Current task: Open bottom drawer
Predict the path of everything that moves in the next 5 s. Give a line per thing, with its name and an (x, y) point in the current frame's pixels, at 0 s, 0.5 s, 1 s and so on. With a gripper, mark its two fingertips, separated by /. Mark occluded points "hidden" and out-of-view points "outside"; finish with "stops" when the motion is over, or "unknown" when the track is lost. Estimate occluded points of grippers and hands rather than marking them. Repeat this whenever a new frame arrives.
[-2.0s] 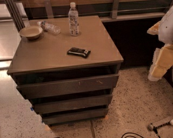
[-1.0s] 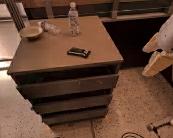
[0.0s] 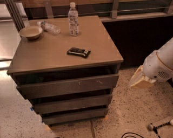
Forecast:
robot gripper: (130, 83)/(131, 86) (128, 86)/(128, 88) (121, 91)/(122, 93) (113, 97)/(114, 99) (111, 102)/(111, 104) (105, 110)/(106, 112) (98, 121)/(99, 123) (98, 122)/(99, 124) (97, 124)/(98, 126) (97, 125)/(98, 127) (98, 119)/(101, 133)

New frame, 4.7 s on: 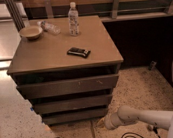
robot gripper: (97, 125)/(98, 127) (99, 116)/(102, 135) (99, 112)/(103, 137) (99, 111)/(102, 137) (98, 111)/(101, 137) (97, 109)/(100, 135) (96, 108)/(99, 133) (96, 107)/(99, 131) (96, 107)/(98, 129) (95, 107)/(97, 128) (95, 107)/(97, 128)

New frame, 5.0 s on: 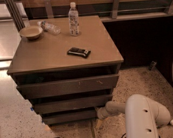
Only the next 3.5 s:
dark gray drawer: (75, 115) (75, 116) (75, 116) (75, 118) (75, 120) (75, 121) (76, 125) (76, 127)
robot gripper: (95, 107)/(97, 128) (94, 108)/(97, 129) (94, 108)/(98, 130) (93, 111)/(98, 133) (93, 115)/(99, 136) (92, 118)/(100, 137) (94, 122)/(103, 137) (96, 126)/(105, 137)

